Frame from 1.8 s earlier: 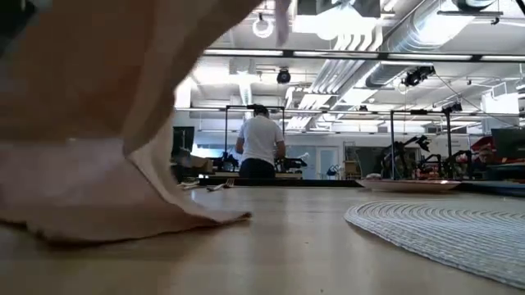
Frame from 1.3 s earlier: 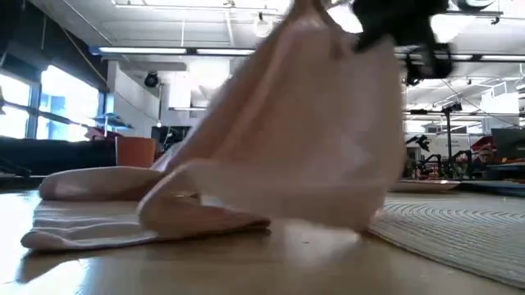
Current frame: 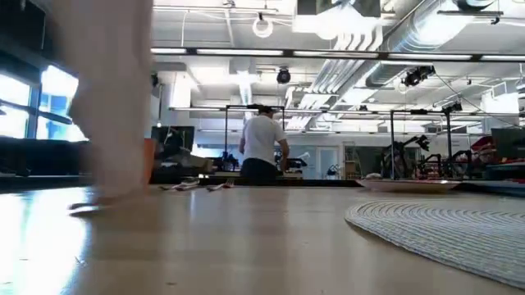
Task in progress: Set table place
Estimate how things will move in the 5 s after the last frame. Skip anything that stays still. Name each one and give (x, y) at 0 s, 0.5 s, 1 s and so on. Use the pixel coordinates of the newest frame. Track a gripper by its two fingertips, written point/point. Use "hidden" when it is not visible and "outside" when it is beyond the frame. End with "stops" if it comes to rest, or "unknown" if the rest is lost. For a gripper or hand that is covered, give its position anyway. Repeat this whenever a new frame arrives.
pink cloth napkin: (111, 90) (241, 157) (317, 204) (310, 218) (308, 221) (308, 221) (308, 223) (316, 215) stops
left gripper: outside outside (327, 87)/(317, 80) (268, 99)/(249, 93) (244, 124)/(227, 119) (223, 174)/(212, 162) (207, 202)/(205, 197) (231, 174)/(226, 170) (231, 95)/(192, 86) (252, 158)/(206, 145) (233, 192)/(212, 181)
right gripper: outside outside (502, 90)/(505, 88) (522, 127)/(523, 123) (518, 80)/(523, 70) (505, 80)/(494, 58) (476, 86)/(456, 57) (468, 89)/(451, 62) (426, 97)/(468, 90) (418, 101)/(456, 95) (411, 104)/(451, 98)

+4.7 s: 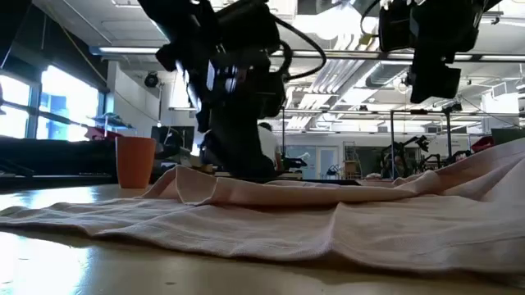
pink cloth napkin: (316, 215) (314, 216) (314, 216) (314, 216) (314, 216) (314, 218) (313, 212) (312, 200) (312, 200) (307, 198) (295, 193)
left gripper: (261, 184)/(212, 168) (215, 197)/(212, 190) (234, 142)/(201, 139) (236, 77)/(177, 79) (197, 59)/(145, 63) (177, 61)/(128, 60) (198, 64)/(147, 63) (253, 68)/(197, 86) (292, 81)/(229, 122) (281, 98)/(226, 128) (259, 105)/(230, 119)
right gripper: (414, 103)/(451, 98) (409, 105)/(450, 98) (403, 102)/(439, 98) (366, 121)/(397, 116) (311, 171)/(336, 163) (306, 184)/(315, 183) (298, 137)/(304, 138) (290, 83)/(296, 85) (293, 83)/(298, 85) (304, 86)/(316, 86) (325, 83)/(352, 81)

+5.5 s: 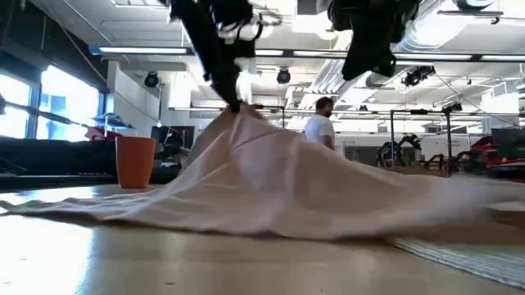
pink cloth napkin: (283, 188) (262, 193) (267, 196) (267, 196) (302, 182) (334, 169) (365, 157) (340, 136) (277, 110) (247, 89) (267, 76)
left gripper: (237, 111)/(234, 111) (214, 139)/(211, 138) (220, 52)/(194, 52) (200, 7)/(164, 18) outside outside (33, 211)/(51, 205) outside outside outside outside
right gripper: (345, 80)/(387, 76) (345, 98)/(402, 86) (420, 103)/(384, 98) (455, 187)/(418, 182) (444, 151)/(428, 147) (452, 114)/(446, 111) (474, 78)/(468, 74) outside outside outside outside

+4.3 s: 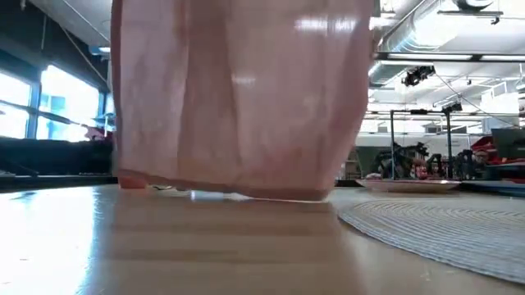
pink cloth napkin: (240, 94) (259, 81) (272, 82) (274, 102) (262, 102) (252, 112) (228, 130) (209, 135) (203, 135) (197, 135) (195, 135)
right gripper: outside outside outside (492, 52)/(487, 49) outside outside outside outside outside (279, 186)/(300, 189) (286, 189)/(293, 190)

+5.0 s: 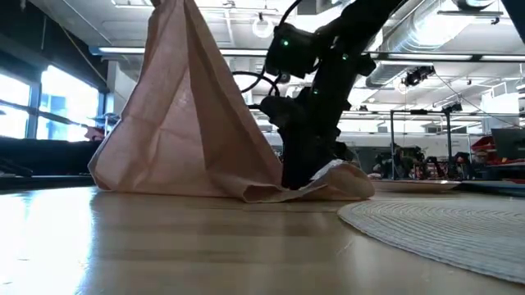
pink cloth napkin: (195, 135) (195, 135) (195, 135) (194, 137) (194, 138) (206, 137) (232, 134) (220, 125) (194, 116) (153, 186) (144, 206)
right gripper: (286, 189)/(293, 190) (270, 161)/(275, 162) (277, 188)/(292, 192) (276, 192)/(287, 194) (278, 195)/(285, 195) (318, 135)/(323, 136) (358, 67)/(362, 67) (333, 16)/(338, 17) (285, 45)/(289, 57) (220, 103)/(229, 117) (161, 159)/(178, 172)

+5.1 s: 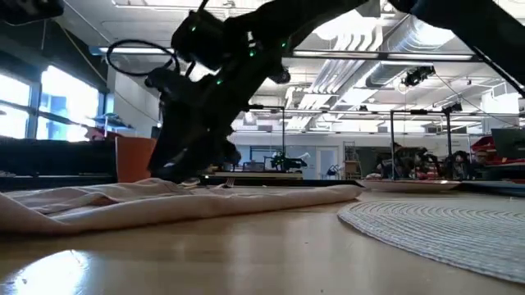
pink cloth napkin: (144, 206) (144, 206) (127, 149) (189, 116) (208, 117) (186, 135) (164, 152) (158, 156) stops
right gripper: (149, 170)/(168, 182) (154, 185)/(161, 187) (232, 74)/(237, 74) outside outside outside (404, 56)/(410, 59) (352, 144)/(360, 146) (329, 182)/(336, 184) (337, 184)/(343, 185) (343, 195)/(348, 195)

